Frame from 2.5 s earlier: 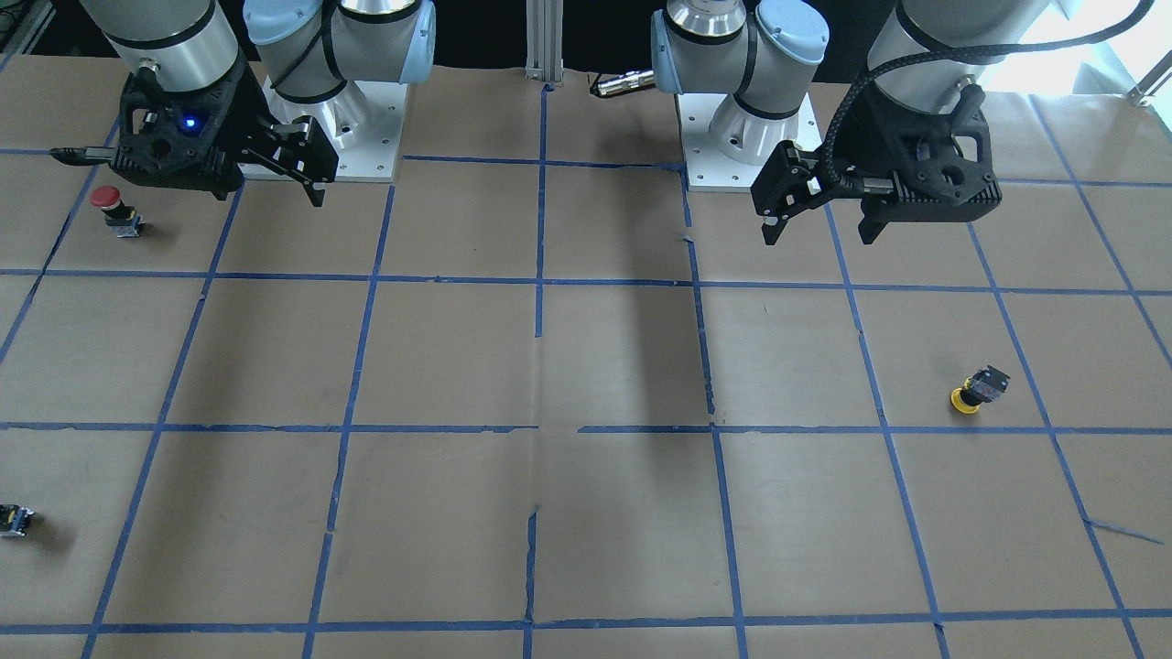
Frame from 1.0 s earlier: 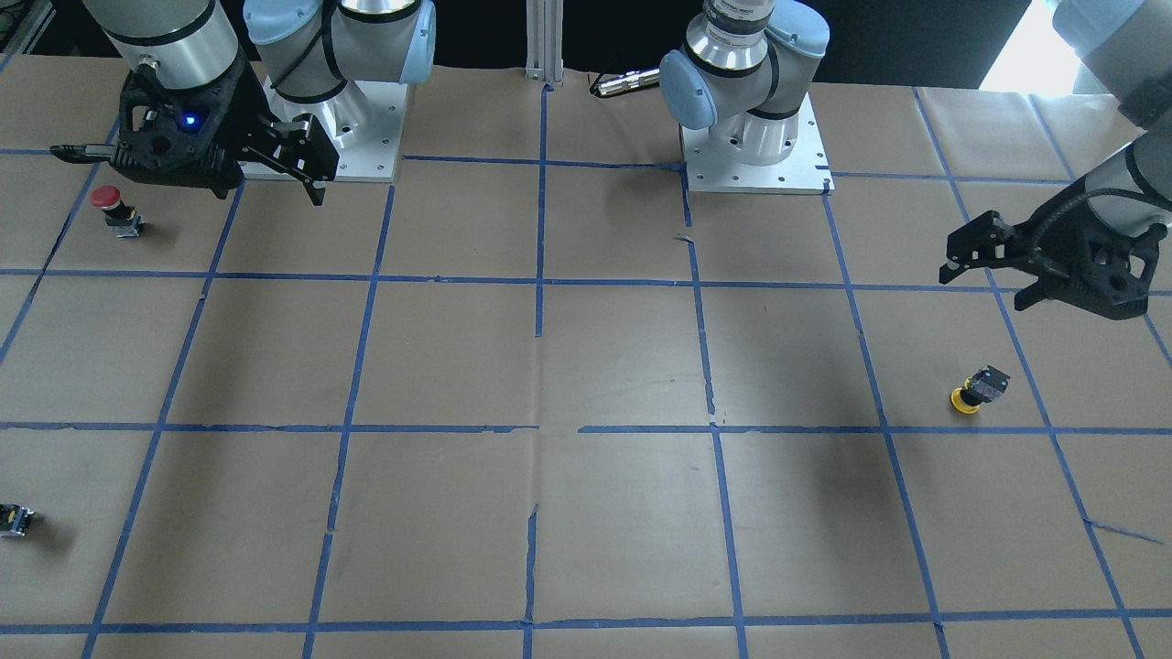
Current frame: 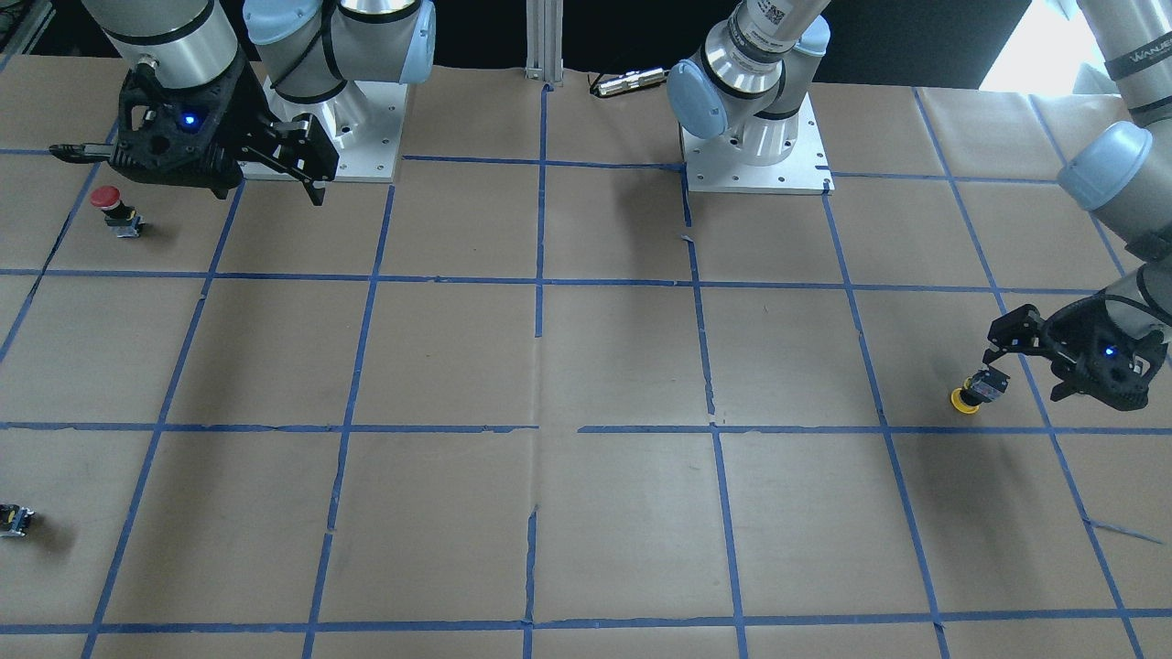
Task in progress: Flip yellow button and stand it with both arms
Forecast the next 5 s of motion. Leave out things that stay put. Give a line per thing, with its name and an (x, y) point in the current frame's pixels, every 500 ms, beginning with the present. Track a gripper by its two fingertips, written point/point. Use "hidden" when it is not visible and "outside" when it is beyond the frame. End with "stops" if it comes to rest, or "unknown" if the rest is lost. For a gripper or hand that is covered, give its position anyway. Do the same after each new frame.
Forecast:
yellow push button: (980, 390) (980, 390) (980, 390) (971, 384) (962, 377) (939, 365) (784, 295) (632, 225) (535, 163) (509, 153) (489, 145)
robot's left gripper: (1049, 394)/(986, 360) (1026, 397)/(966, 364) (1013, 400)/(959, 369) (1005, 396)/(961, 370) (999, 389)/(974, 374) (957, 366)/(934, 349) (802, 317)/(788, 297) (640, 222)/(631, 195) (535, 157)/(533, 124) (500, 146)/(500, 113) (497, 148)/(498, 115)
robot's right gripper: (314, 196)/(226, 190) (314, 196)/(226, 190) (314, 196)/(226, 190) (314, 197)/(226, 191) (314, 199)/(227, 193) (308, 198)/(221, 192) (314, 195)/(228, 188) (342, 208)/(274, 187) (352, 223)/(320, 195) (373, 201)/(365, 172) (441, 179)/(425, 145)

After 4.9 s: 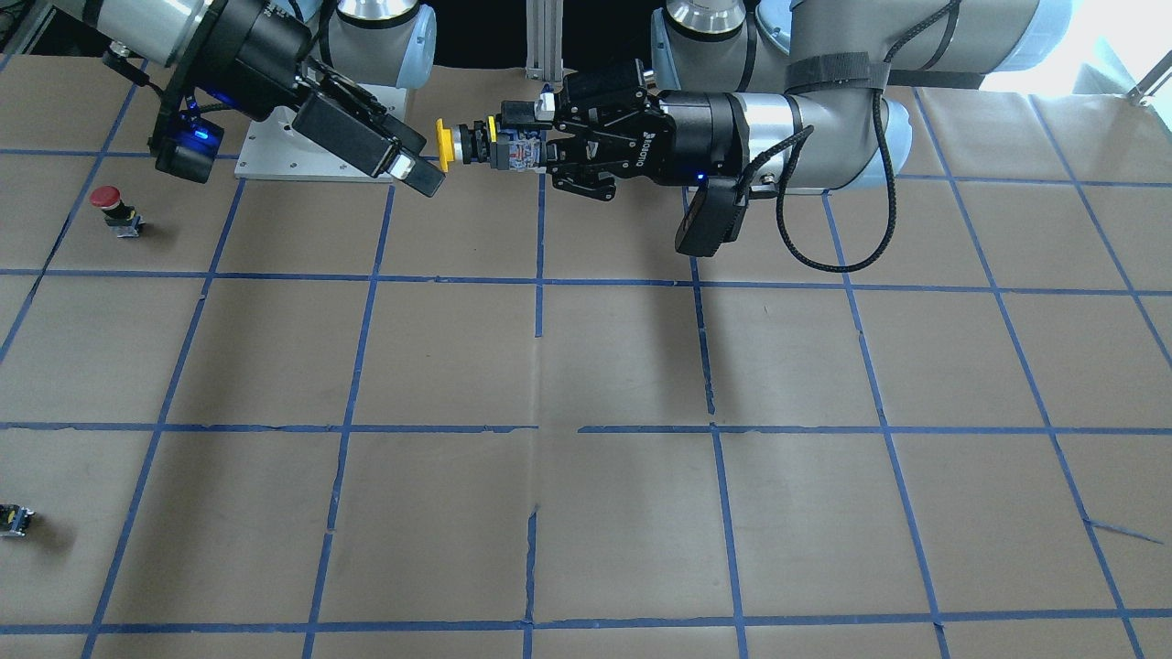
yellow push button: (489, 145) (489, 145) (489, 145) (484, 141) (480, 137) (471, 136) (444, 147) (360, 195) (287, 226) (205, 240) (109, 258)
robot's left gripper: (497, 148)/(499, 115) (497, 148)/(498, 115) (496, 149)/(497, 116) (493, 146)/(494, 113) (492, 143)/(493, 110) (497, 154)/(499, 102) (523, 162)/(523, 88) (600, 212)/(574, 154) (710, 258)/(656, 223) (841, 265)/(765, 253) (860, 253)/(776, 253)
robot's right gripper: (432, 181)/(418, 148) (448, 174)/(431, 140) (454, 162)/(439, 131) (462, 164)/(450, 139) (464, 160)/(457, 146) (465, 158)/(460, 147) (431, 180)/(429, 167) (338, 228)/(340, 214) (284, 271)/(282, 259) (195, 268)/(182, 262) (96, 283)/(86, 283)

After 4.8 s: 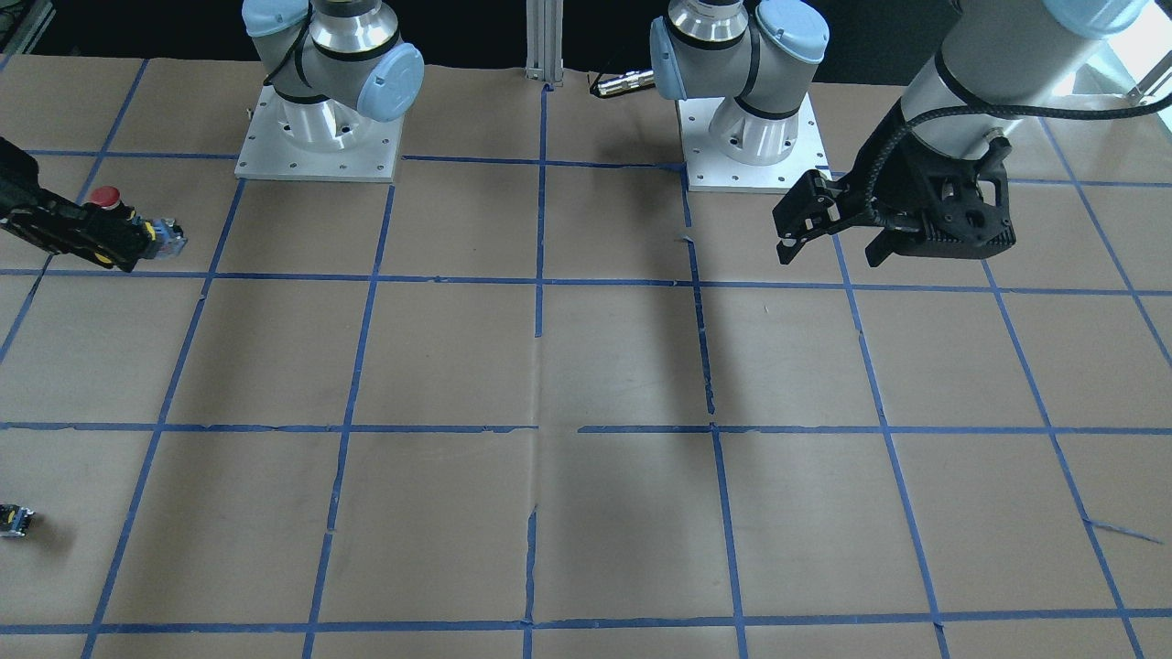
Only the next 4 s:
yellow push button: (150, 236) (75, 278) (57, 305) (65, 319) (73, 332) stops
robot's right gripper: (141, 268)/(126, 267) (74, 301)/(63, 302) (57, 324)/(49, 325) (58, 344)/(51, 345) (40, 347)/(32, 346) (43, 334)/(16, 331) (91, 283)/(15, 271) (253, 234)/(166, 220) (310, 208)/(221, 196)

